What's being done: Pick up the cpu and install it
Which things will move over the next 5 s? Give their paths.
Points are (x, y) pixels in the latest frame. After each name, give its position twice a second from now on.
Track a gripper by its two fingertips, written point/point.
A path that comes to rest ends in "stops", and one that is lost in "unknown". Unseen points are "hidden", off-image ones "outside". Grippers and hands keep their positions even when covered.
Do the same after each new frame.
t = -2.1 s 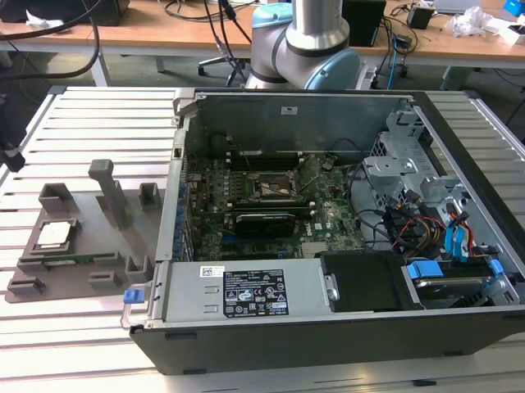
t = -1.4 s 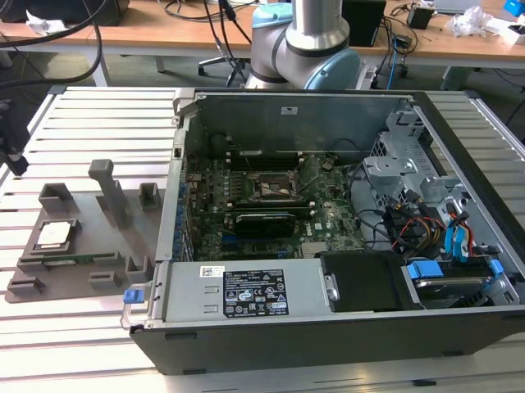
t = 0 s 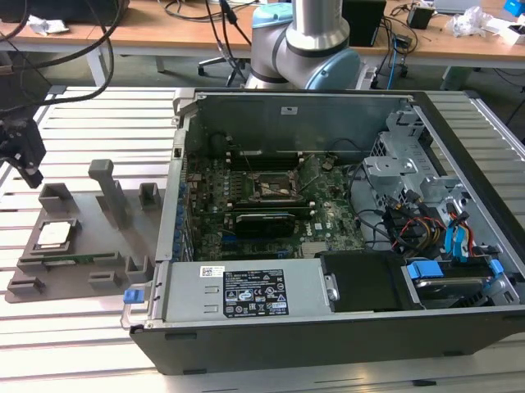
gripper: (34, 182)/outside (44, 192)/(3, 192) (45, 193)/(4, 194) (47, 195)/(6, 196) (51, 199)/(10, 200) (53, 201)/(11, 204) (55, 202)/(13, 205) (57, 203)/(16, 206) (57, 205)/(16, 208) stops

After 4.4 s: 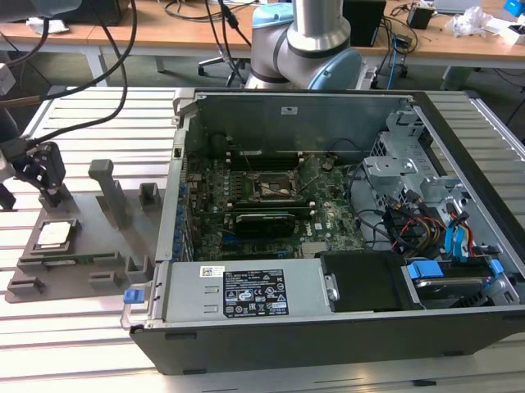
gripper: (58, 206)/(17, 209) (59, 207)/(18, 210) (59, 208)/(19, 211) (60, 210)/(20, 213) (61, 212)/(21, 215) (63, 220)/(23, 223) (66, 225)/(27, 228) (70, 229)/(32, 232) (73, 231)/(35, 234) (74, 233)/(37, 237) (75, 235)/(38, 238)

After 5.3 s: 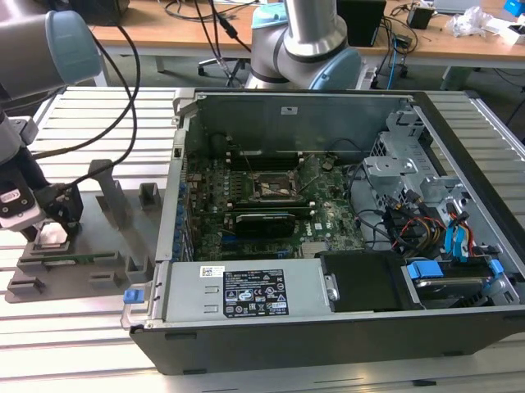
silver square CPU: (54, 234) (54, 234) (54, 234) (54, 234) (54, 233) (51, 229) (49, 224) (47, 220) (43, 216) (40, 212) (38, 208)
gripper: (76, 236)/(39, 240) (76, 237)/(40, 240) (75, 238)/(41, 241) (73, 238)/(44, 241) (72, 238)/(44, 240) (69, 233)/(41, 236) (68, 231)/(39, 233) (66, 225)/(37, 227) (64, 221)/(35, 223) (62, 217)/(31, 219) (58, 211)/(27, 214)

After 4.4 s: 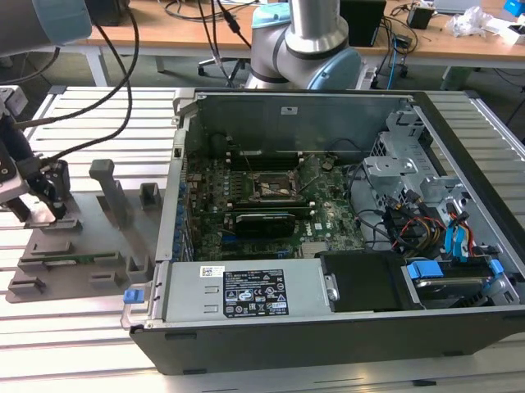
silver square CPU: (41, 213) (38, 209) (36, 205) (33, 201) (31, 199) (30, 198) (28, 196) (27, 195) (26, 193) (24, 192) (22, 188)
gripper: (63, 218)/(33, 221) (59, 212)/(28, 215) (56, 208)/(24, 211) (54, 206)/(23, 209) (53, 205)/(22, 207) (52, 204)/(21, 206) (52, 202)/(20, 205) (50, 201)/(18, 203) (49, 199)/(17, 202) (48, 197)/(15, 199) (46, 194)/(13, 197)

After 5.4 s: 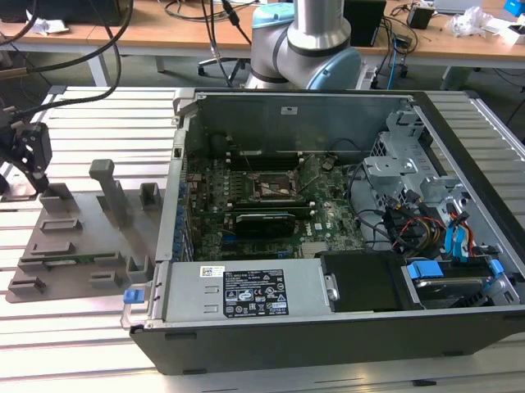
silver square CPU: (21, 186) (18, 183) (16, 180) (14, 176) (11, 171) (9, 167) (6, 162) (3, 158) (1, 153) (0, 147) (0, 142)
gripper: (44, 192)/(11, 194) (43, 189)/(9, 192) (41, 187)/(7, 189) (38, 183)/(4, 185) (35, 178)/(0, 181) (32, 175)/outside (29, 170)/outside (25, 164)/outside (22, 159)/outside (19, 155)/outside (16, 150)/outside

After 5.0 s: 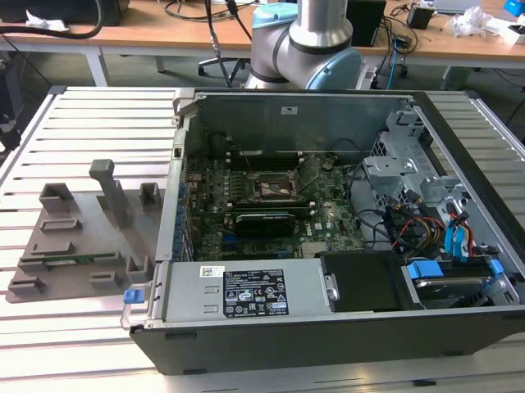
silver square CPU: (0, 142) hidden hidden hidden hidden hidden hidden (0, 115) (7, 115) (17, 115) (37, 115)
gripper: (16, 150)/outside (10, 142)/outside (6, 136)/outside outside outside outside (7, 125)/outside (18, 124)/outside (32, 124)/outside (47, 124)/(6, 126) (63, 124)/(23, 126)

